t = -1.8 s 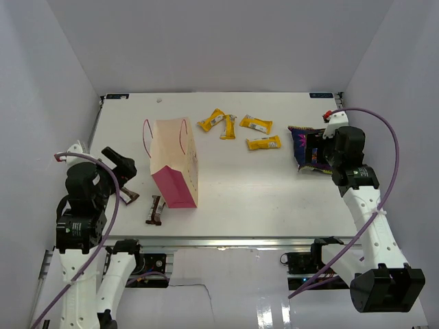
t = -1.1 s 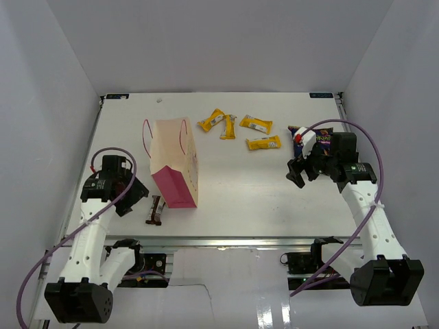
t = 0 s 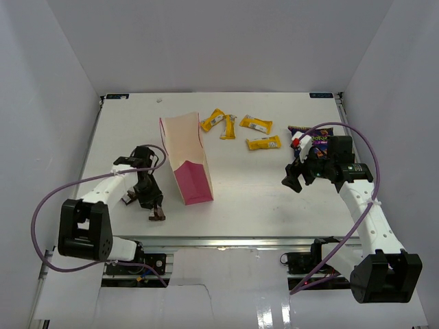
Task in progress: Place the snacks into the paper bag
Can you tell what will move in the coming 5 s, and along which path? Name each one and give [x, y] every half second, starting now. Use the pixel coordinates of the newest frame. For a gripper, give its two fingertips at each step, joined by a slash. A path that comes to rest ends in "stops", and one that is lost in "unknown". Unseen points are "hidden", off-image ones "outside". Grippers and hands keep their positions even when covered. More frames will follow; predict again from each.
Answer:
brown chocolate bar: [156, 206] [146, 140] [165, 109] [188, 119] [190, 136] [191, 153] [191, 159] stops
yellow snack bar: [263, 143] [263, 143] [263, 143] [263, 143] [263, 143] [263, 143] [246, 127] [213, 99] [182, 96] hidden hidden
robot's left gripper: [152, 208]/[159, 205] [138, 146]/[141, 144] [161, 99]/[163, 98] [179, 113]/[191, 110] [155, 119]/[176, 114] [137, 168]/[157, 158] [141, 176]/[160, 164] [140, 182]/[158, 169] [137, 187]/[154, 173] [134, 192]/[151, 177] [115, 202]/[128, 185]
robot's right gripper: [282, 182]/[294, 166] [282, 182]/[294, 165] [282, 182]/[294, 166] [279, 173]/[292, 160] [261, 148]/[265, 130] [263, 152]/[263, 135] [261, 146]/[262, 144] [227, 92]/[227, 91] [170, 107]/[171, 103] [176, 114]/[180, 104] [244, 123]/[251, 109]

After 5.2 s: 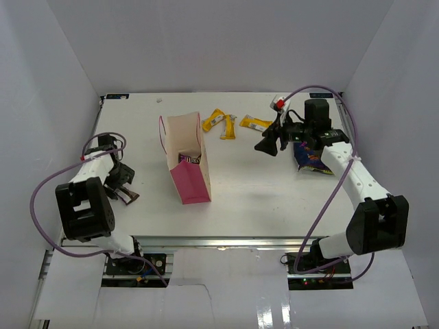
brown chocolate bar: [122, 193] [123, 179] [143, 156] [176, 141] [196, 151] [198, 157] stops
yellow snack bar: [256, 124] [256, 124] [256, 124] [256, 124] [256, 124] [255, 125] [255, 126] [251, 115] [181, 115] [169, 94] [171, 105]
robot's left gripper: [115, 198]/[128, 184] [123, 187]/[125, 184] [122, 106]/[123, 105] [175, 100]/[177, 99] [177, 110]/[194, 106] [142, 126]/[165, 122] [146, 147]/[168, 141] [142, 156]/[163, 148] [137, 163]/[157, 154] [136, 172]/[155, 162] [137, 172]/[156, 162]
robot's right gripper: [254, 147]/[261, 134] [267, 151]/[275, 139] [269, 146]/[277, 135] [270, 145]/[279, 134] [259, 117]/[270, 106] [255, 133]/[261, 120] [256, 130]/[257, 128] [254, 120]/[256, 119] [179, 120]/[181, 117] [170, 101]/[172, 98] [172, 109]/[175, 106]

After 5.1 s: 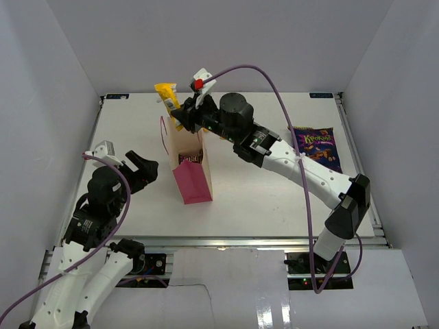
yellow snack bar: [171, 106] [186, 159] stops
yellow snack bar: [228, 127] hidden [228, 127] [228, 127] [228, 127] [219, 95] [188, 93] [182, 135] [190, 153] stops
robot's left gripper: [137, 172]/[156, 162] [136, 173]/[155, 163] [135, 174]/[154, 164] [138, 174]/[157, 164] [143, 175]/[162, 165] [143, 174]/[162, 164] [140, 175]/[159, 165] [136, 178]/[154, 168] [136, 176]/[155, 167] [140, 163]/[160, 156] [142, 162]/[162, 156]
robot's right gripper: [172, 111]/[175, 108] [171, 117]/[182, 107] [221, 89]/[236, 82] [222, 128]/[236, 126] [224, 129]/[234, 127] [231, 114]/[233, 113] [175, 101]/[177, 97] [171, 127]/[179, 116] [194, 100]/[204, 87] [282, 147]/[304, 139] [298, 164]/[316, 157]

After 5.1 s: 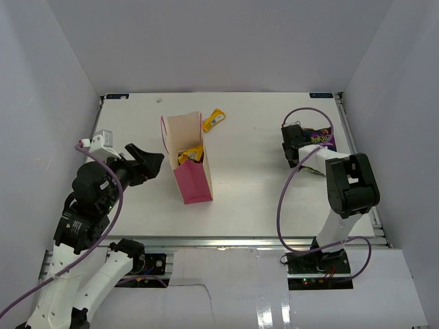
purple chip bag: [313, 150] [294, 151] [267, 135] [250, 109] [214, 94] [205, 85] [202, 80] [204, 84] [203, 82] [198, 52] [179, 53]
robot's left gripper: [143, 160]/[162, 154] [178, 115]/[193, 111] [197, 110]/[212, 106] [175, 110]/[192, 107] [156, 125]/[175, 120] [147, 101]/[148, 82] [190, 92]/[188, 64] [190, 94]/[187, 66] [189, 83]/[189, 78] [186, 46]/[186, 43] [169, 44]/[170, 42]
robot's right gripper: [301, 163]/[313, 159] [298, 153]/[300, 152] [279, 131]/[280, 131] [267, 96]/[268, 96] [228, 91]/[228, 89] [221, 74]/[221, 72] [214, 71]/[215, 68] [220, 81]/[221, 77] [217, 90]/[218, 87] [219, 92]/[229, 68] [236, 96]/[253, 65]

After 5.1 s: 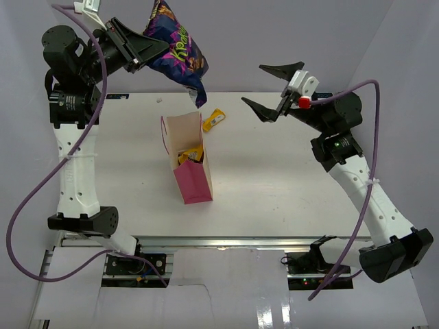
yellow snack bar: [213, 120] [213, 120] [213, 120] [213, 120] [213, 120] [213, 120] [213, 120] [213, 120] [213, 120] [219, 123] [237, 117]
purple chip bag: [177, 53] [169, 72] [169, 91] [172, 104] [174, 111] [185, 141] [190, 153] [192, 154] stops
robot's left gripper: [166, 45]/[167, 43] [161, 68]/[163, 67] [160, 89]/[163, 88] [165, 100]/[167, 99] [165, 99]/[168, 99] [159, 97]/[171, 95] [136, 93]/[156, 95] [124, 135]/[144, 129] [129, 131]/[149, 124] [126, 131]/[146, 125] [128, 143]/[147, 138]
robot's right gripper: [242, 95]/[259, 66] [262, 105]/[280, 83] [266, 114]/[283, 94] [266, 117]/[283, 98] [265, 120]/[282, 102] [262, 124]/[277, 107] [231, 112]/[246, 112] [208, 116]/[225, 119] [204, 116]/[222, 119] [215, 125]/[218, 125] [247, 114]/[247, 114]

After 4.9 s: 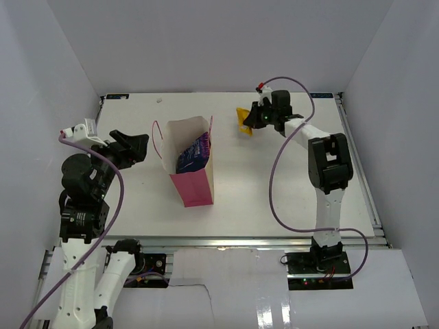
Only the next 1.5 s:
yellow snack bar: [244, 121] [201, 93] [181, 137] [179, 166]
robot's left gripper: [127, 140]/[146, 134] [128, 153]/[146, 148] [127, 161]/[145, 157] [127, 163]/[145, 158]
robot's right gripper: [243, 122]/[244, 122] [203, 93]/[204, 92] [182, 138]/[183, 134] [199, 118]/[214, 94]

